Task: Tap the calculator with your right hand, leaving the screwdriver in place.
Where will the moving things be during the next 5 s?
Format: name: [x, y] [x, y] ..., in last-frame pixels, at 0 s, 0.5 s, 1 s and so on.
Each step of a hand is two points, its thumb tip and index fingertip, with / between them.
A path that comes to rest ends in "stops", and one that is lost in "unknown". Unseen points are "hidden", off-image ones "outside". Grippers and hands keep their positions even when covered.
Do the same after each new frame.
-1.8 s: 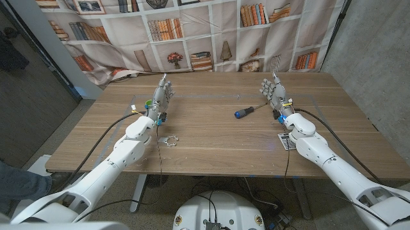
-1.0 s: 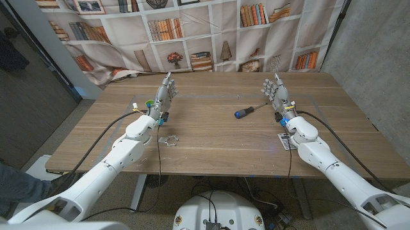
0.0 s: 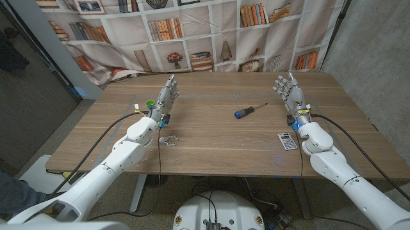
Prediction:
left robot hand: [174, 75]/[176, 82] [175, 74]/[176, 81] [176, 74]/[177, 81] [175, 75]/[176, 82] [174, 76]/[175, 82] [173, 76]/[174, 82] [172, 76]/[173, 82] [172, 76]/[174, 83] [175, 75]/[176, 82] [178, 74]/[179, 81] [182, 73]/[183, 80]
right robot hand: [290, 72]/[279, 77] [299, 75]/[288, 78] [303, 77]/[292, 79] [303, 81]/[297, 79] [300, 85]/[299, 80] [294, 89]/[299, 80] [288, 93]/[299, 81] [289, 97]/[300, 84] [293, 100]/[302, 84] [296, 103]/[304, 86] [299, 108]/[304, 89]

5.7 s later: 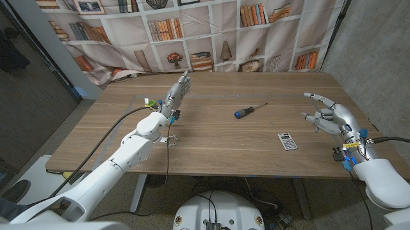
right robot hand: [302, 114]/[304, 94] [303, 118]/[302, 99] [303, 122]/[300, 104] [304, 127]/[299, 109] [305, 130]/[299, 112] [304, 134]/[297, 116] [301, 138]/[293, 120] [300, 141]/[291, 125] [299, 145]/[290, 130] [298, 148]/[289, 134] [297, 150]/[288, 136]

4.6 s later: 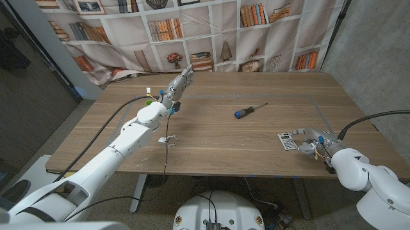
robot's right hand: [303, 149] [303, 151] [302, 153] [303, 154] [303, 154] [303, 155] [302, 155] [301, 155] [302, 155] [293, 151] [293, 152]

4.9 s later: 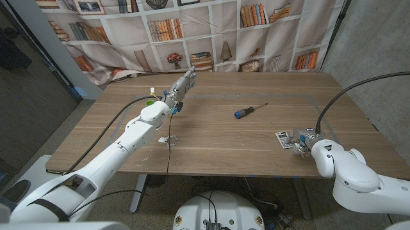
right robot hand: [293, 149]/[287, 140] [292, 149]/[286, 140] [293, 150]/[287, 140] [293, 148]/[288, 139] [294, 144]/[288, 136] [295, 140]/[288, 130] [296, 135]/[290, 123] [298, 128]/[291, 115] [299, 120]/[293, 106] [299, 104]/[297, 93] [299, 94]/[293, 87]

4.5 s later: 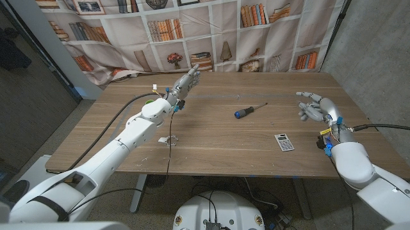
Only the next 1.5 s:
left robot hand: [199, 65]/[199, 72] [196, 66]/[198, 73] [193, 67]/[196, 74] [191, 68]/[194, 75]
right robot hand: [299, 104]/[297, 93] [299, 94]/[293, 87] [299, 84]/[290, 81] [299, 74]/[286, 75]

